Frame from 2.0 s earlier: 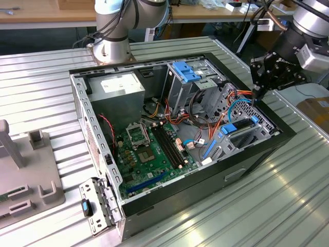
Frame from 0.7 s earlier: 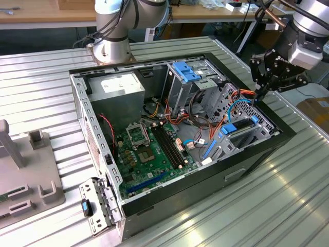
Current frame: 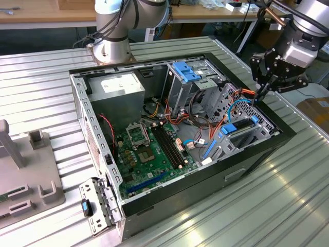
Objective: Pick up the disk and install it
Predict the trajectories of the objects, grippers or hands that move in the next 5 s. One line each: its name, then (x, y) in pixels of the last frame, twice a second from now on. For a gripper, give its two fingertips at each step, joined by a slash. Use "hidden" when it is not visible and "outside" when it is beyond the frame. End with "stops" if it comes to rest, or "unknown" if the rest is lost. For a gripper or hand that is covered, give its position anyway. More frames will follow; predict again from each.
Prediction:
black power connector with orange wires: (256, 97) (256, 97) (257, 97) (257, 98) (257, 98) (257, 100) (255, 101) (251, 103) (248, 104) (244, 105) (245, 107)
gripper: (259, 95)/(261, 96) (259, 95)/(261, 96) (260, 95)/(262, 97) (261, 96)/(263, 97) (261, 96)/(263, 97) (261, 98)/(263, 99) (259, 100)/(261, 101) (256, 102)/(258, 103) (249, 104)/(252, 106) stops

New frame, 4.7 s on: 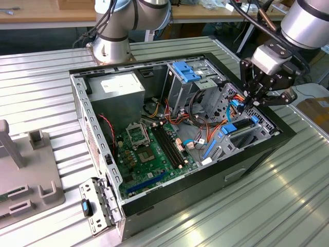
black power connector with orange wires: (244, 105) (245, 108) (246, 110) (246, 111) (246, 112) (246, 113) (246, 113) stops
gripper: (247, 103)/(249, 105) (249, 108)/(251, 109) (248, 107)/(250, 109) (247, 109)/(249, 111) (247, 111)/(249, 113) (247, 112)/(249, 114) (247, 112)/(249, 114) (247, 112)/(249, 114) (246, 113)/(248, 115) stops

